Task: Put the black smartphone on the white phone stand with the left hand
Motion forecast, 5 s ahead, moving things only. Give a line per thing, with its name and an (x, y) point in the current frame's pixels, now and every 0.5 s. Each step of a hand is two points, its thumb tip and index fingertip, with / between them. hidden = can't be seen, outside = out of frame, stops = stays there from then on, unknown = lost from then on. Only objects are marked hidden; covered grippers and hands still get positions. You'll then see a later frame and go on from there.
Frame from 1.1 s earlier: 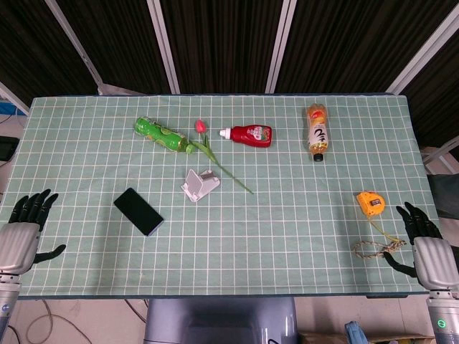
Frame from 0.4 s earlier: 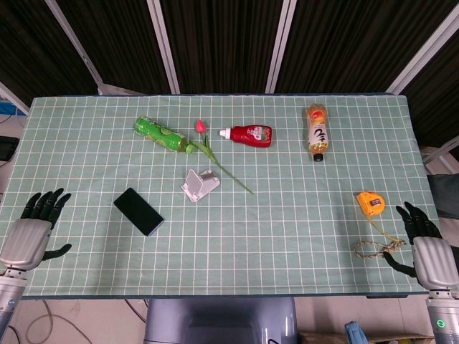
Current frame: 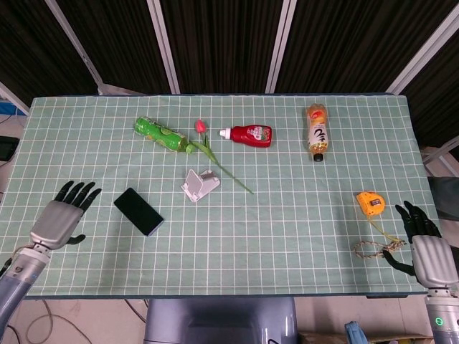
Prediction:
black smartphone: (138, 212) (138, 212) (138, 212) (138, 212) (138, 212) (139, 212) (141, 208) (149, 196) (163, 182) (184, 175) (192, 172)
left robot hand: (85, 236)/(101, 189) (107, 224)/(129, 190) (117, 225)/(141, 193) (125, 226)/(148, 196) (130, 227)/(152, 198) (132, 226)/(153, 200) (135, 221)/(154, 196) (148, 210)/(158, 183) (169, 196)/(168, 168) (190, 189)/(183, 163) (199, 188)/(190, 164)

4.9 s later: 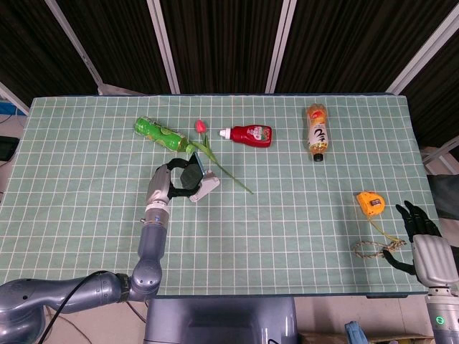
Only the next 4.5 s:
left robot hand: (199, 188)/(190, 163) (200, 187)/(191, 164) (198, 186)/(188, 165) (198, 187)/(188, 166) (199, 187)/(189, 167) (200, 187)/(190, 167) (201, 188)/(191, 167) (200, 191)/(192, 168) (198, 191)/(181, 159) (187, 201)/(172, 158)

